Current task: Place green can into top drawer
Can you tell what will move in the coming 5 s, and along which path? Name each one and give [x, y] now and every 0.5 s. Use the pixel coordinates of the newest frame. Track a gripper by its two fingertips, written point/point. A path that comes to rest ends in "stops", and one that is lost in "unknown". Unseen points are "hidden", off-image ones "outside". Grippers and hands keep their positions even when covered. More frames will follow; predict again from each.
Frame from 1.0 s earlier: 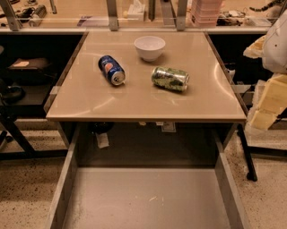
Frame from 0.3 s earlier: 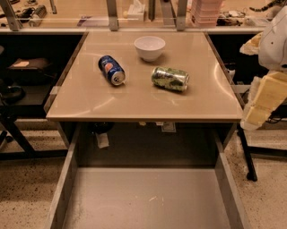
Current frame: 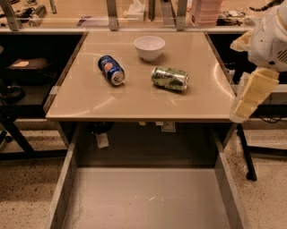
robot gripper: [236, 120]/[231, 47] [227, 114]/[226, 46] [217, 112]/[219, 46] [189, 105]/[195, 43] [166, 100]/[174, 40] [163, 100]/[171, 42] [168, 99]/[175, 45] [173, 99]/[180, 50] [174, 101]/[181, 55] [171, 94]/[176, 64] [170, 90]/[174, 67]

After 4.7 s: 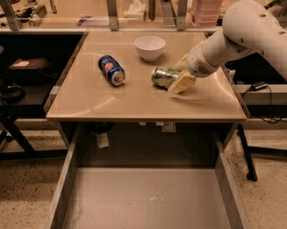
green can: [170, 79] [169, 80] [169, 82] [169, 84] [174, 96] [183, 112] [191, 129] [184, 149] [177, 169] [171, 182] [169, 181]
robot gripper: [170, 92]/[174, 67] [170, 89]/[175, 67] [169, 90]/[174, 69] [168, 92]/[174, 71] [175, 105]/[179, 82] [185, 124]/[186, 97] [195, 142]/[194, 113] [186, 162]/[187, 134] [178, 182]/[180, 155] [171, 195]/[174, 169] [168, 193]/[172, 169]

